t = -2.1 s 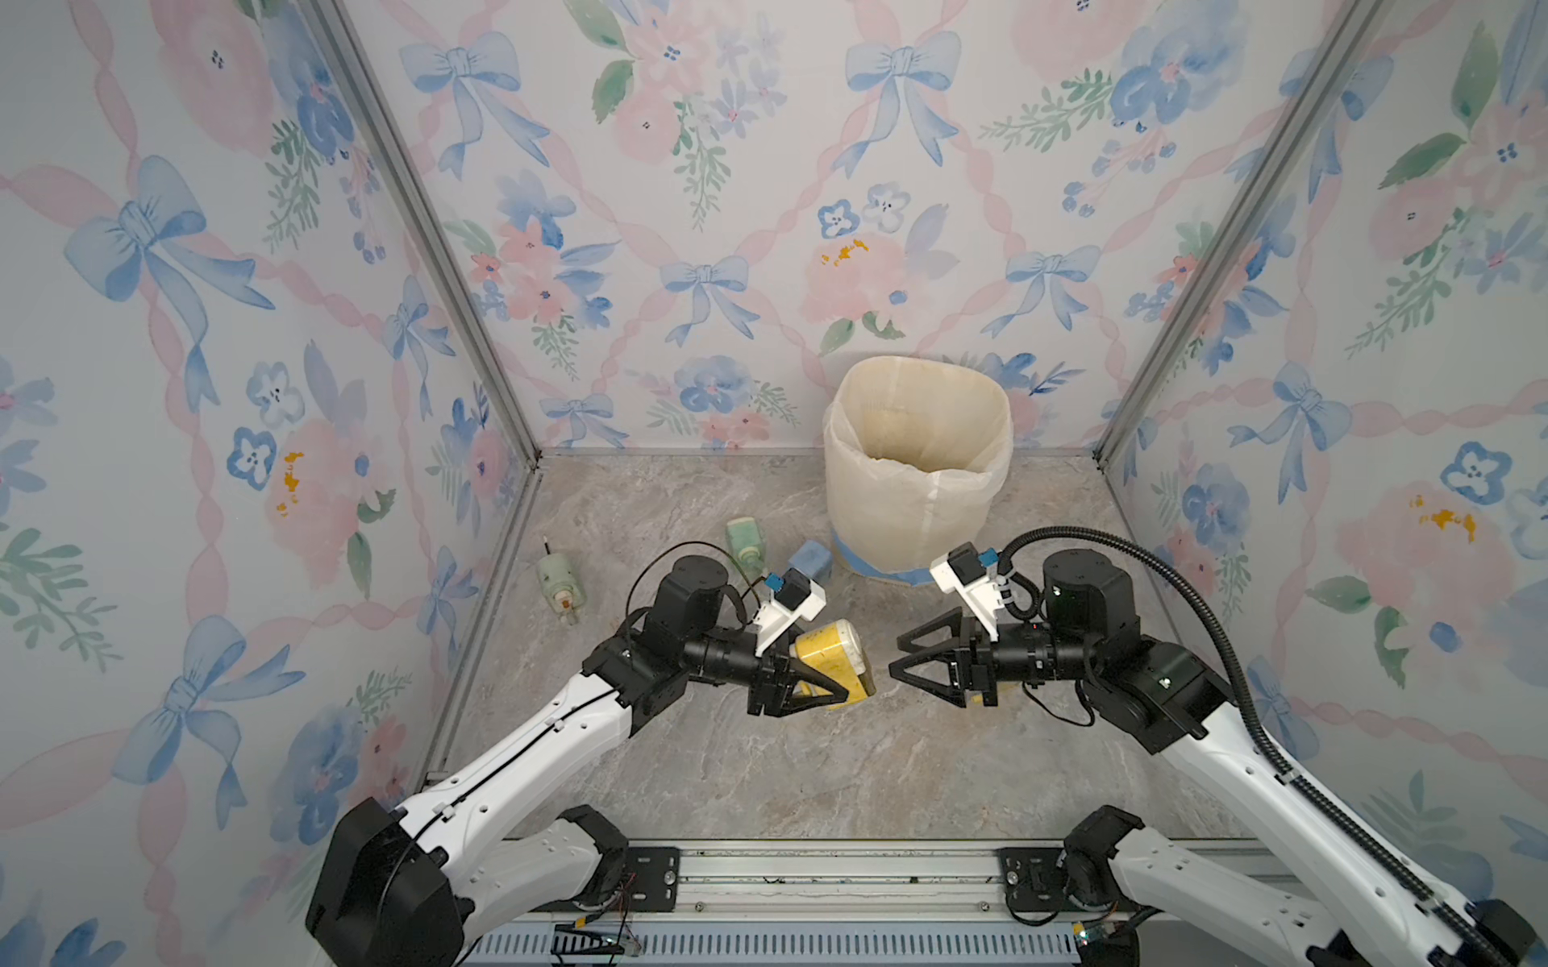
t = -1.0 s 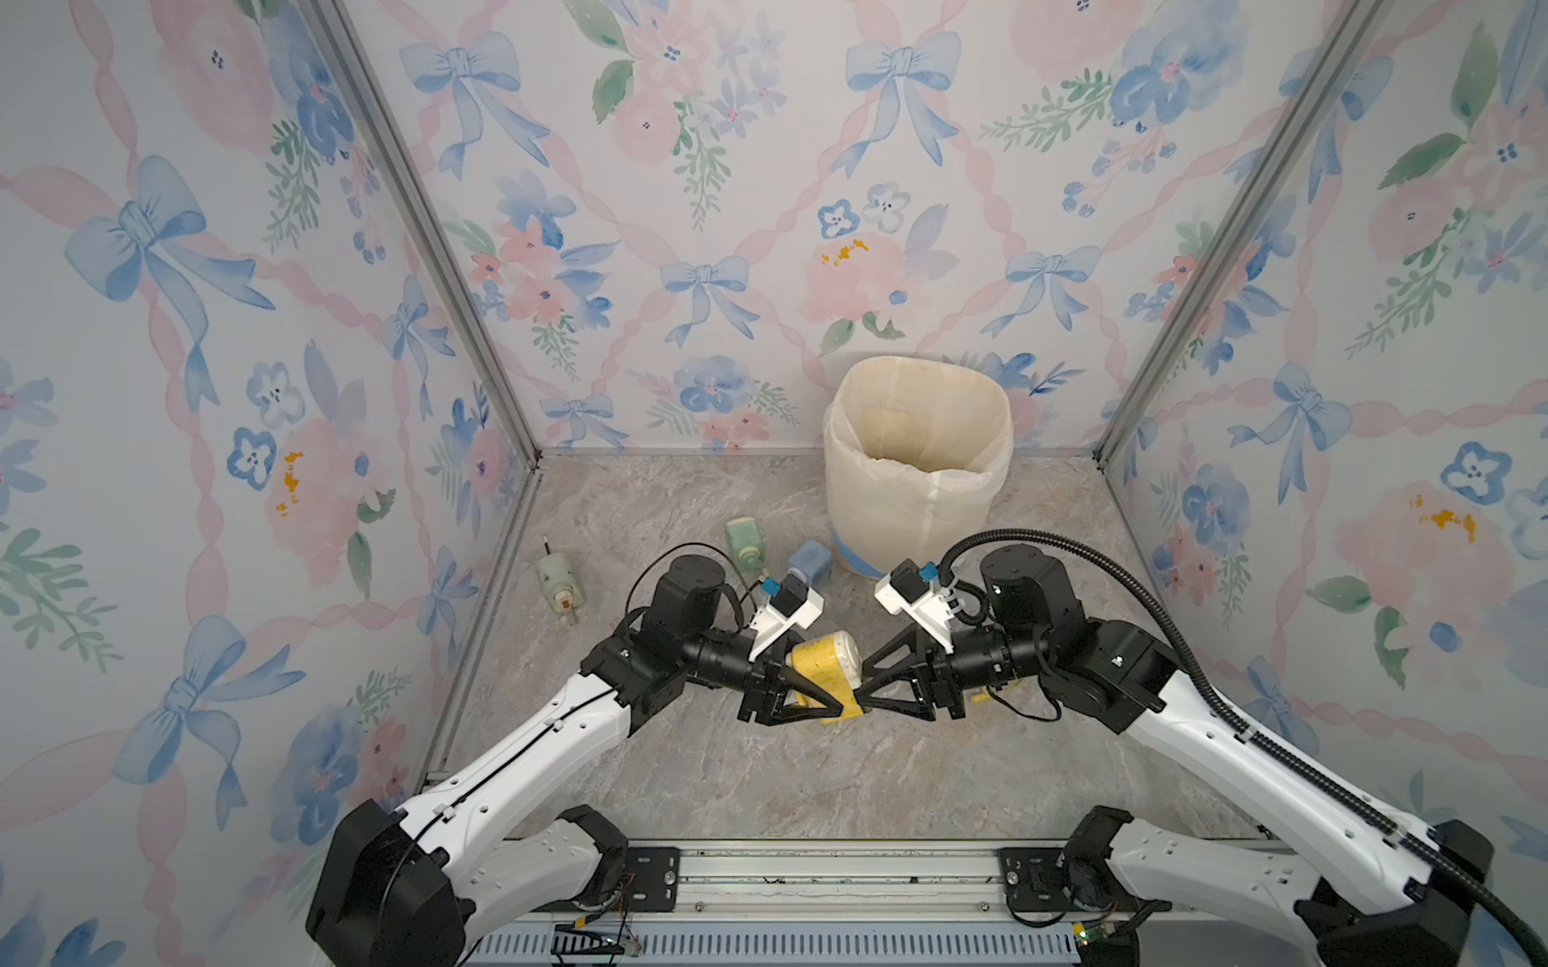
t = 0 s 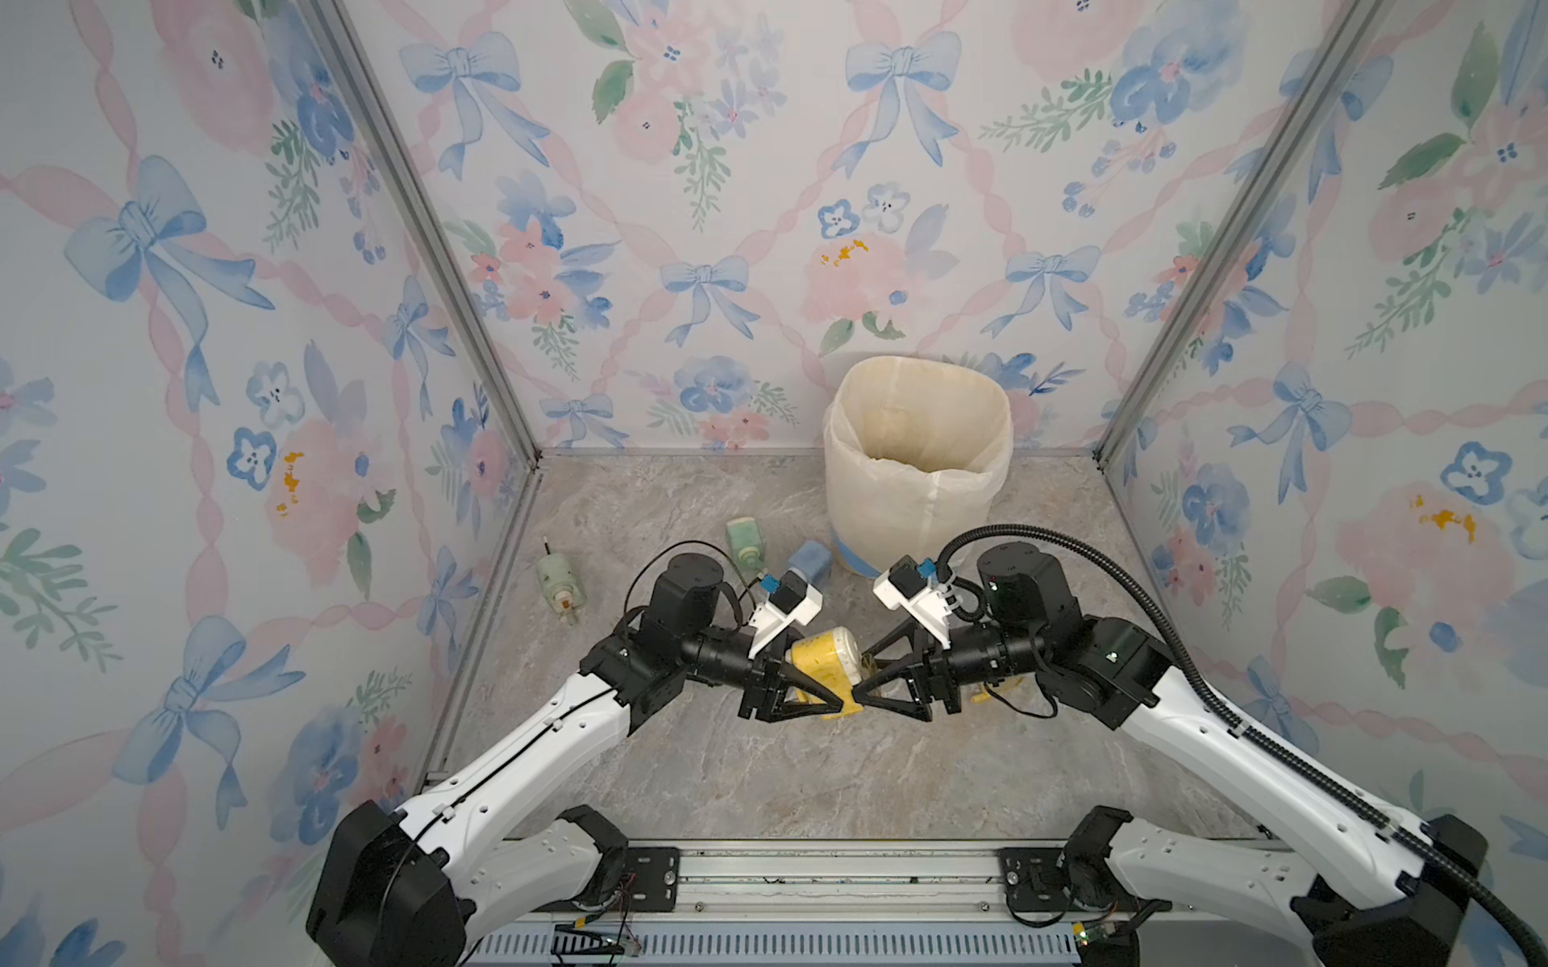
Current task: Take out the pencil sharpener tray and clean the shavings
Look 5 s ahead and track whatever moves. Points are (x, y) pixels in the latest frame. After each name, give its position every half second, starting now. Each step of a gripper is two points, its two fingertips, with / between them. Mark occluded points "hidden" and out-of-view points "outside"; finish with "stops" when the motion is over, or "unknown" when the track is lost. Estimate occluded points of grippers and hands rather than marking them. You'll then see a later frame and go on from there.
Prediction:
yellow pencil sharpener: (825, 670) (825, 668) (813, 645) (798, 618) (779, 591) (744, 566) (700, 548) (674, 544) (664, 543) stops
translucent yellow tray: (851, 689) (855, 687) (862, 663) (869, 634) (871, 576) (868, 472) (876, 381) (894, 328) (945, 282) (949, 308) (915, 346)
robot's left gripper: (840, 679)/(839, 704) (840, 678)/(838, 704) (831, 675)/(827, 704) (818, 642)/(822, 670) (788, 599)/(803, 619) (739, 570)/(763, 582) (700, 560)/(728, 566) (666, 556)/(694, 556) (657, 555)/(685, 554) stops
robot's right gripper: (854, 696)/(861, 664) (861, 690)/(864, 665) (903, 673)/(905, 647) (904, 659)/(907, 635) (885, 573)/(890, 556) (889, 464)/(894, 466) (903, 360)/(896, 383) (932, 305)/(903, 331) (928, 274)/(891, 293) (970, 334)/(935, 347) (945, 330)/(910, 342)

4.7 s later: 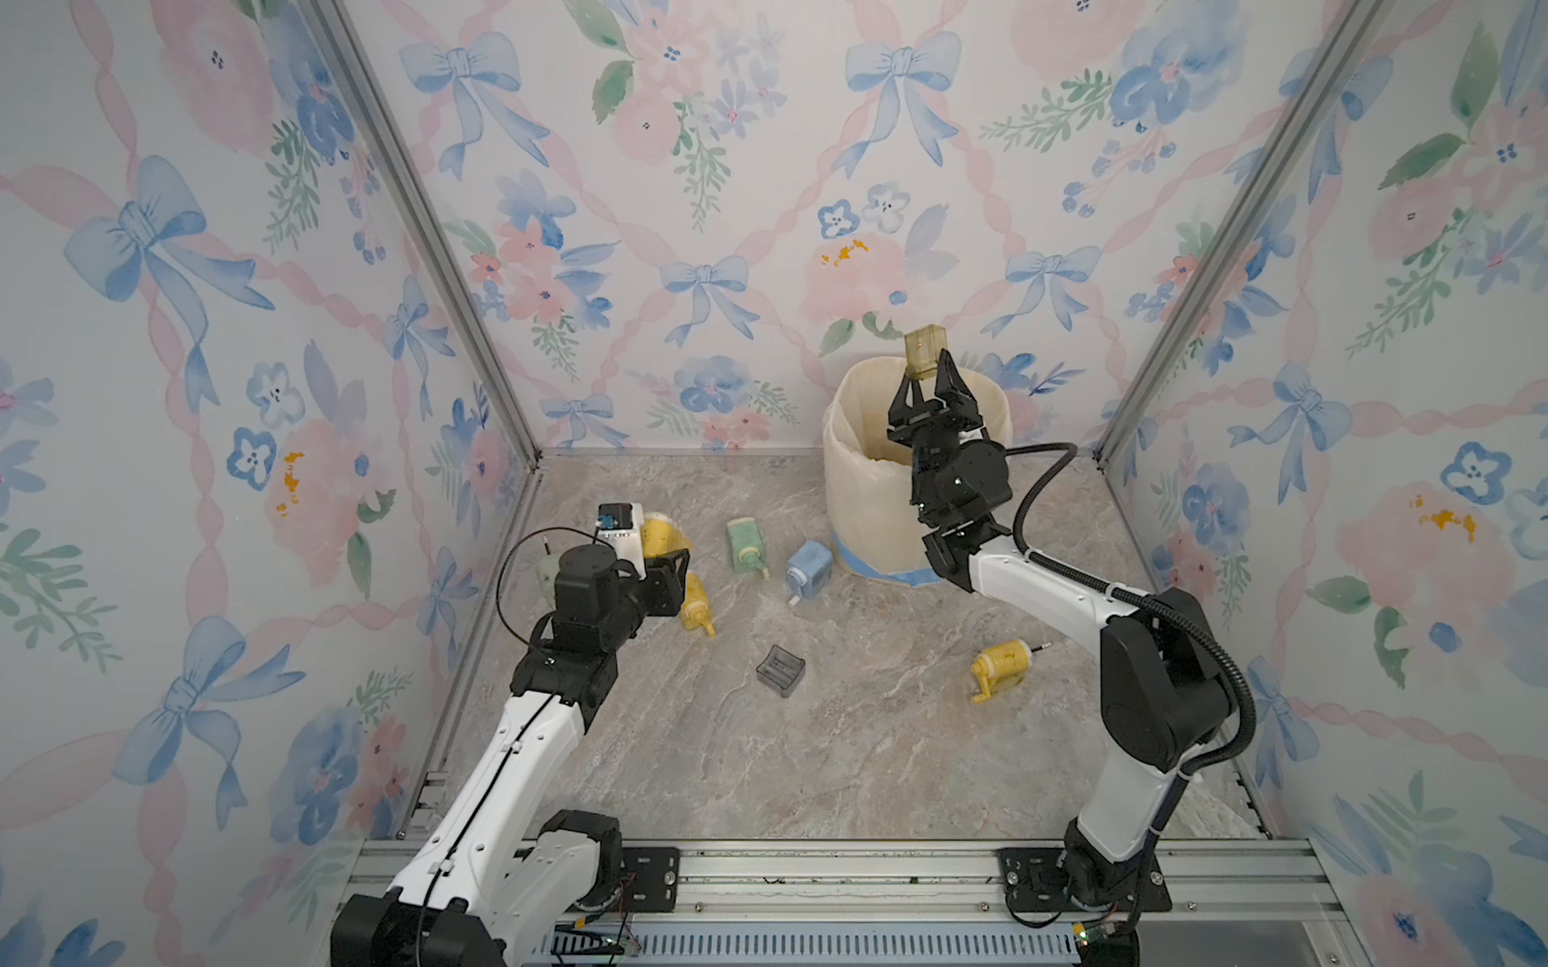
translucent yellow tray: (924, 351) (909, 343) (931, 382) (909, 372) (888, 370) (882, 427) (880, 527) (876, 580) (873, 600) (878, 645) (894, 703)
robot's left gripper: (656, 556)/(685, 555) (654, 566)/(683, 565) (641, 567)/(670, 564) (626, 566)/(656, 561) (625, 550)/(653, 543) (605, 568)/(633, 559) (605, 573)/(631, 563) (600, 570)/(626, 560) (600, 584)/(626, 575) stops
robot's right gripper: (942, 352)/(912, 366) (932, 346)/(898, 358) (954, 384)/(919, 396) (934, 378)/(902, 393) (902, 368)/(874, 387) (900, 412)/(896, 424) (871, 553)/(890, 547) (882, 604)/(904, 593) (875, 617)/(898, 605) (864, 620)/(889, 609) (861, 619)/(886, 609)

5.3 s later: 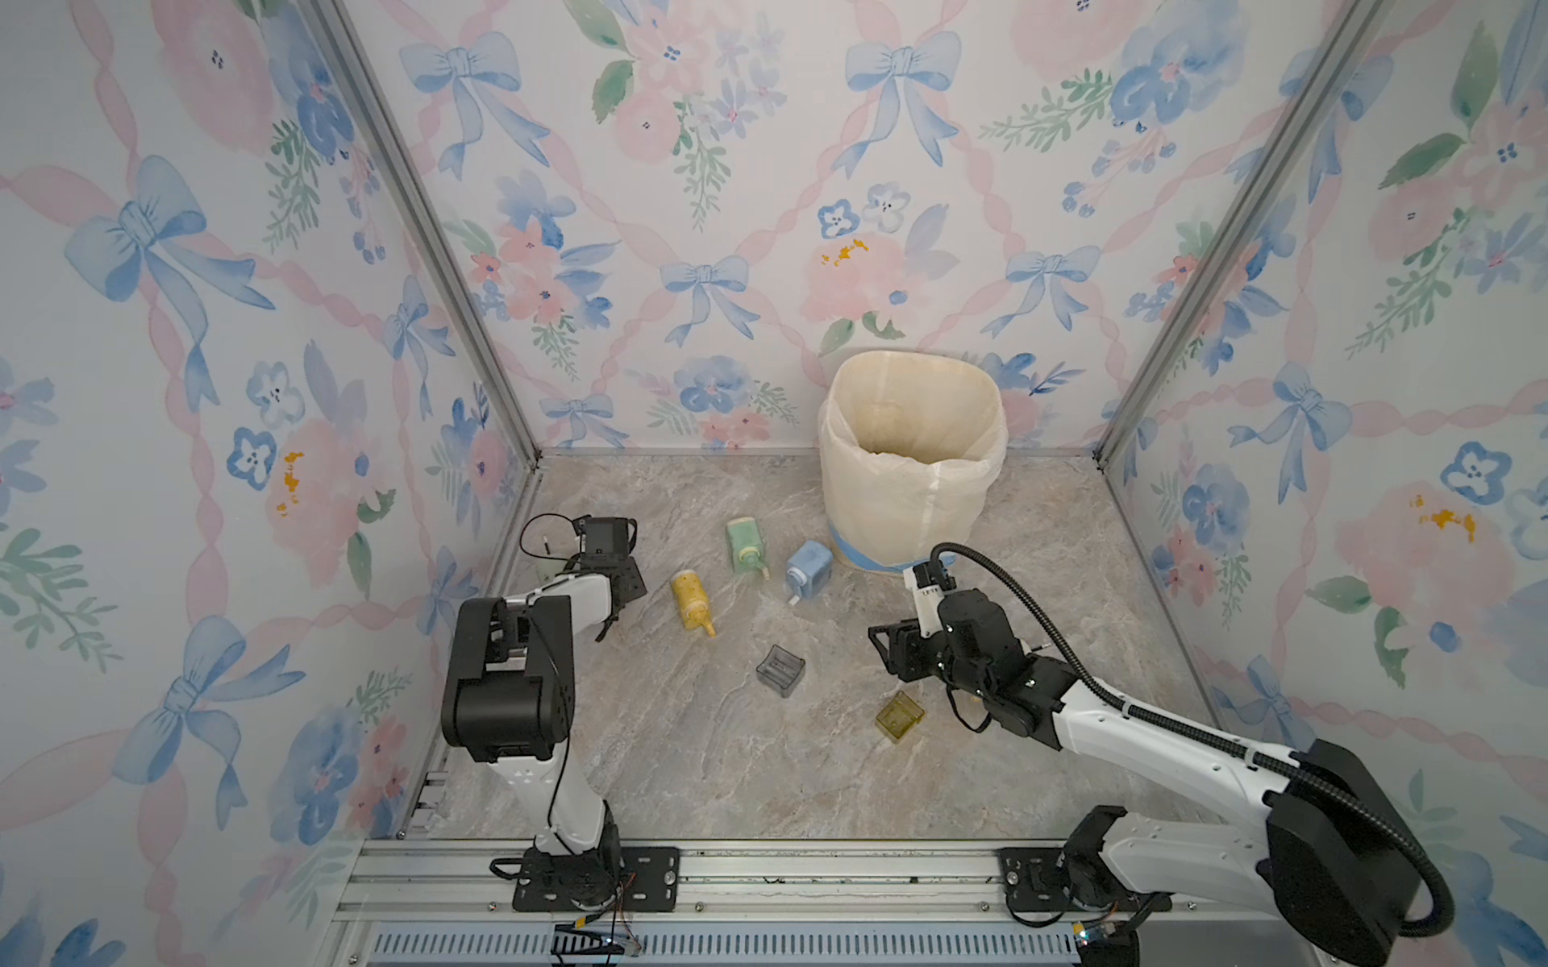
translucent yellow tray: (900, 716) (900, 716) (898, 716) (895, 722) (865, 712) (832, 701) (832, 701) hidden (837, 701) stops
translucent gray tray: (779, 670) (779, 670) (779, 670) (779, 670) (779, 670) (779, 670) (774, 673) (772, 694) stops
robot's left gripper: (596, 592)/(623, 582) (595, 593)/(628, 580) (588, 577)/(634, 558) (594, 560)/(651, 541) (644, 557)/(705, 551) (654, 562)/(716, 560) (648, 563)/(709, 560) (657, 583)/(717, 577) (646, 601)/(706, 589) (657, 610)/(715, 593) (658, 615)/(713, 596)
robot's right gripper: (869, 633)/(898, 626) (905, 683)/(939, 679) (907, 713)/(933, 713) (900, 720)/(915, 720) (848, 690)/(859, 688) (805, 667)/(833, 657) (778, 669)/(804, 658) (774, 706)/(800, 693) (778, 696)/(807, 680) (810, 670)/(863, 650) (835, 646)/(891, 632)

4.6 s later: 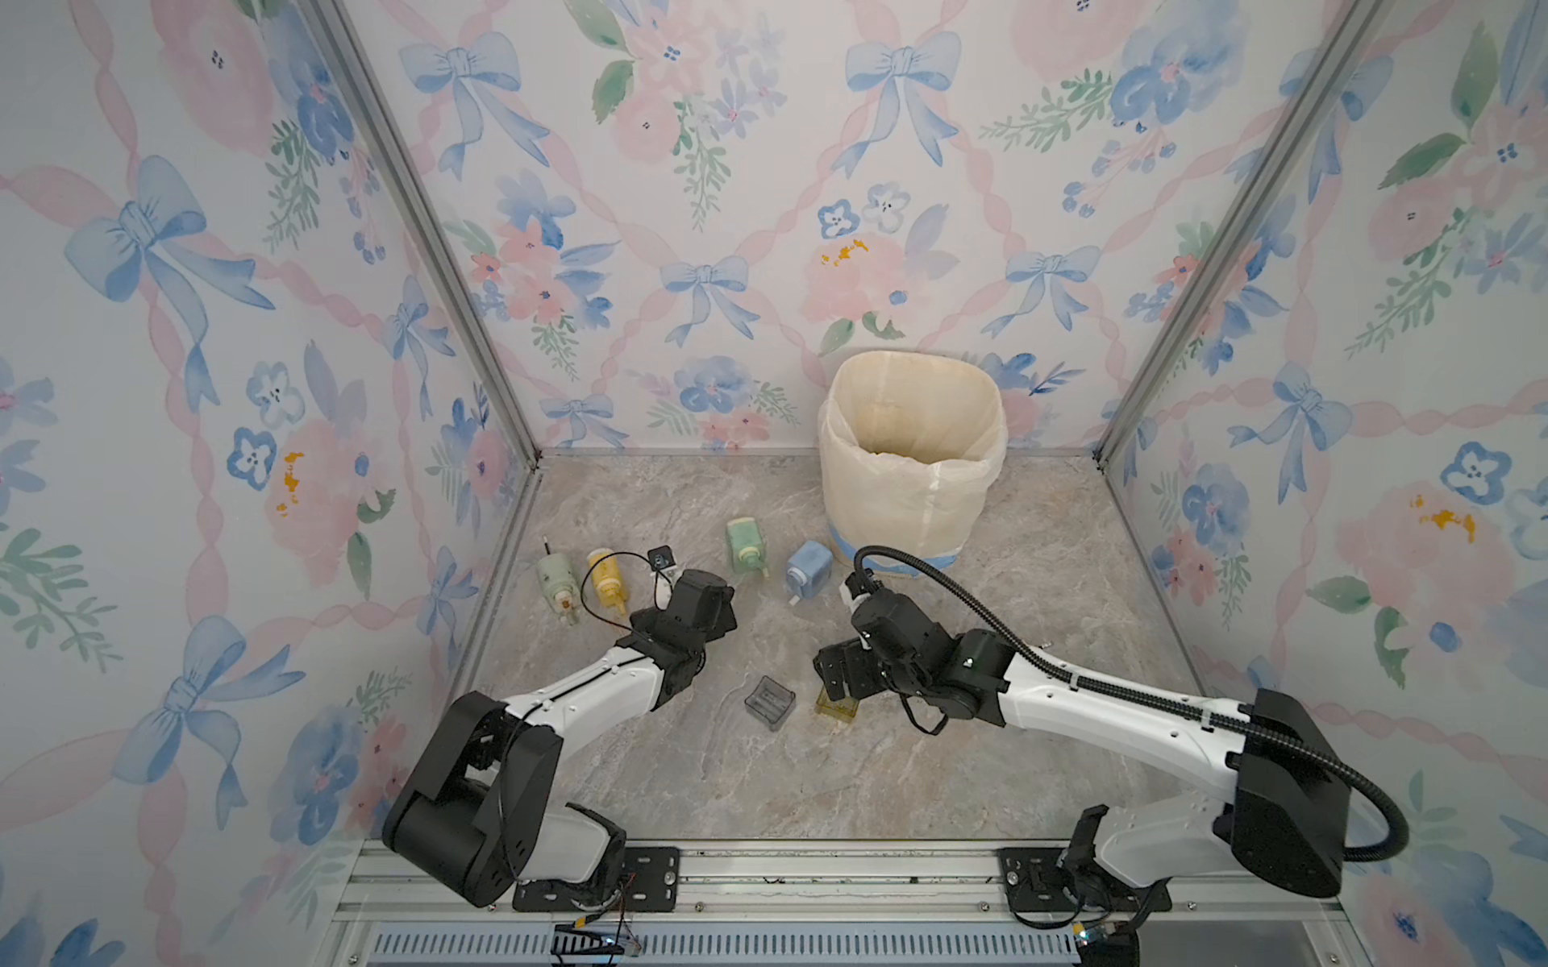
yellow pencil sharpener: hidden hidden hidden hidden hidden (722, 587) (771, 577) (800, 604) (817, 623) (825, 648) (825, 660)
robot's left gripper: (657, 614)/(714, 596) (657, 615)/(712, 596) (663, 611)/(706, 595) (674, 608)/(701, 598) (681, 612)/(707, 605) (712, 594)/(739, 589) (764, 582)/(789, 587) (798, 610)/(817, 622) (822, 627)/(835, 640) (836, 651)/(838, 672) (837, 658)/(836, 680)
robot's right gripper: (817, 662)/(873, 643) (840, 642)/(896, 630) (853, 626)/(911, 620) (856, 626)/(913, 621) (856, 626)/(912, 621) (842, 636)/(893, 622) (845, 626)/(886, 609) (845, 645)/(872, 622) (844, 645)/(861, 620) (861, 661)/(863, 636) (859, 680)/(857, 652)

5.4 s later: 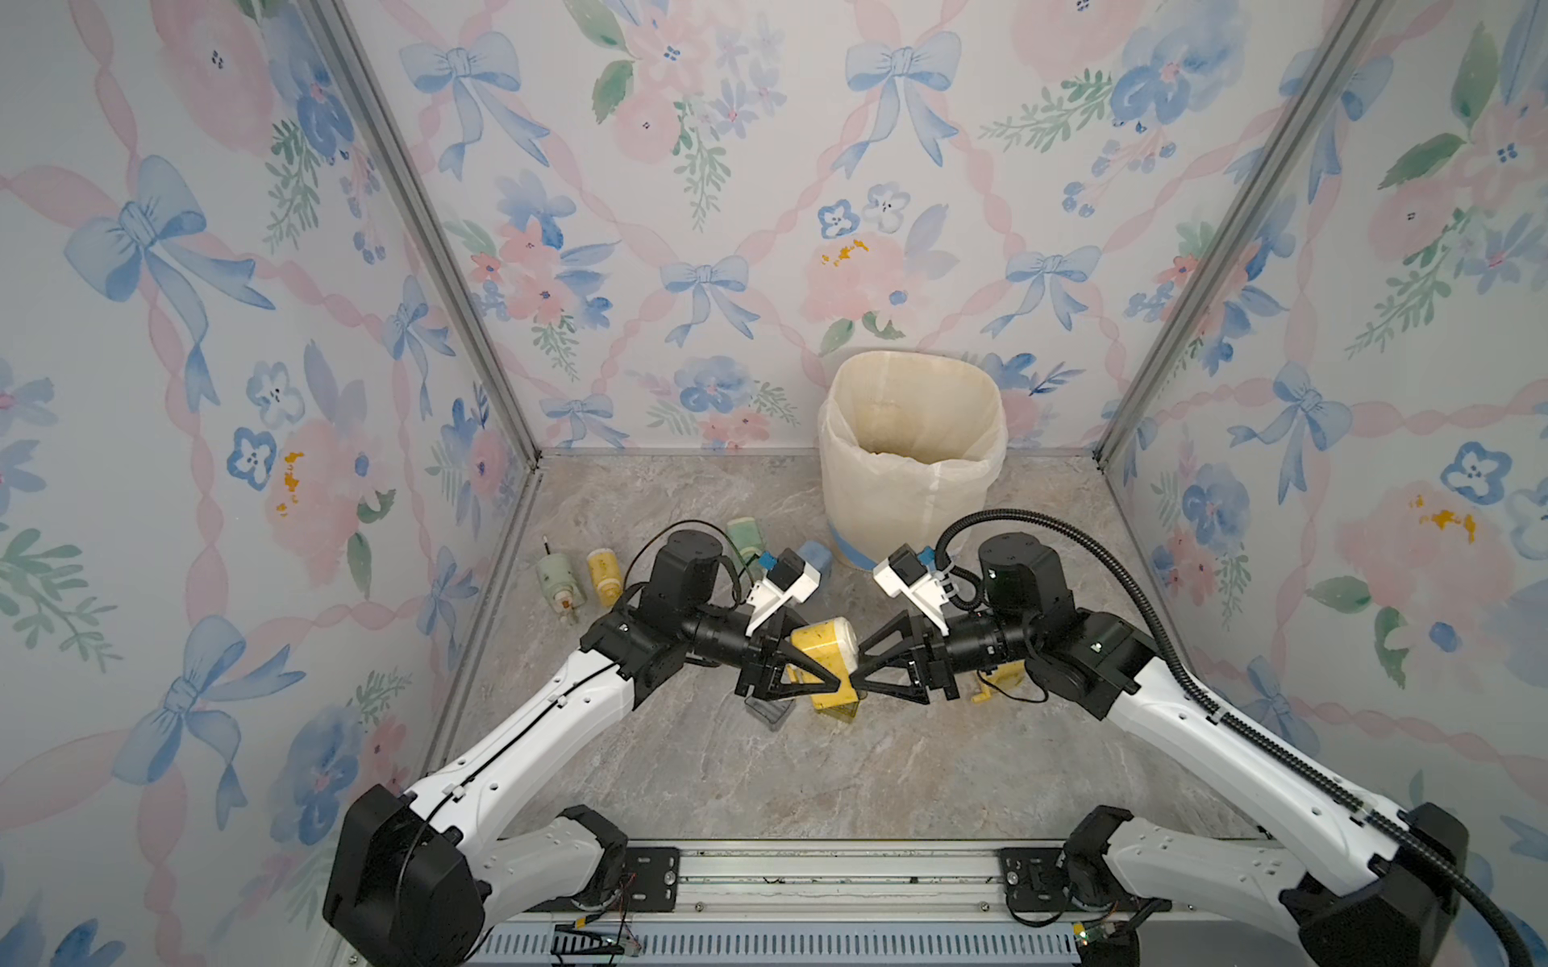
yellow pencil sharpener: (825, 660) (827, 657) (827, 657) (826, 658) (824, 658) (813, 650) (787, 603) (747, 546) (700, 537) (682, 544) hidden
translucent yellow tray: hidden (854, 677) (855, 677) (859, 675) (865, 672) (877, 664) (886, 647) (885, 616) (878, 583) (880, 549) (902, 447)
robot's left gripper: (838, 660)/(836, 682) (841, 658)/(838, 681) (842, 655)/(840, 678) (841, 658)/(839, 681) (839, 660)/(837, 682) (830, 653)/(826, 679) (802, 601)/(808, 624) (744, 546)/(768, 554) (688, 546)/(717, 543) (669, 551)/(699, 546) (645, 566)/(672, 557)
robot's right gripper: (852, 683)/(852, 659) (861, 672)/(861, 652) (871, 667)/(871, 646) (857, 681)/(858, 654) (855, 679)/(856, 657) (892, 655)/(892, 634) (906, 652)/(906, 630) (899, 616)/(901, 595) (893, 576)/(896, 556) (893, 547)/(899, 533) (917, 437)/(926, 440)

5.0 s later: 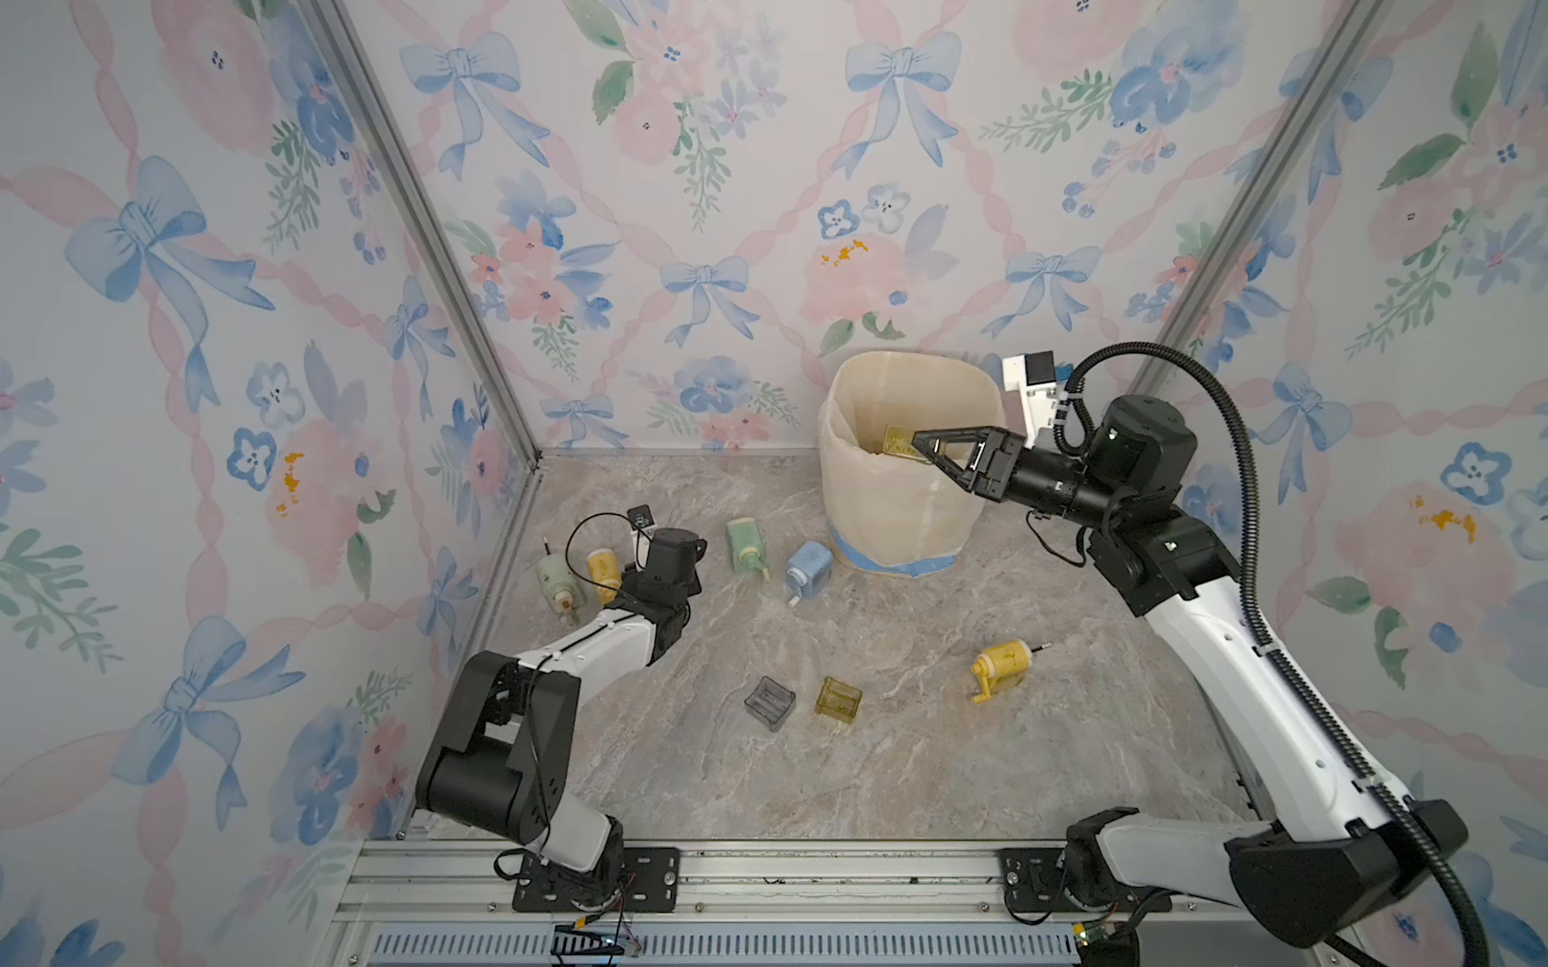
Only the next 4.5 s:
translucent yellow tray: (902, 447) (918, 388) (891, 370) (888, 357) (910, 353) (911, 354) (905, 361) (892, 371) (883, 369) (895, 378)
robot's right gripper: (917, 437)/(926, 440) (928, 373)/(927, 398) (906, 363)/(889, 393) (903, 362)/(876, 382) (934, 348)/(901, 363) (932, 355)/(899, 369) (925, 359)/(893, 373) (918, 378)/(887, 395) (896, 365)/(869, 388) (919, 364)/(894, 394)

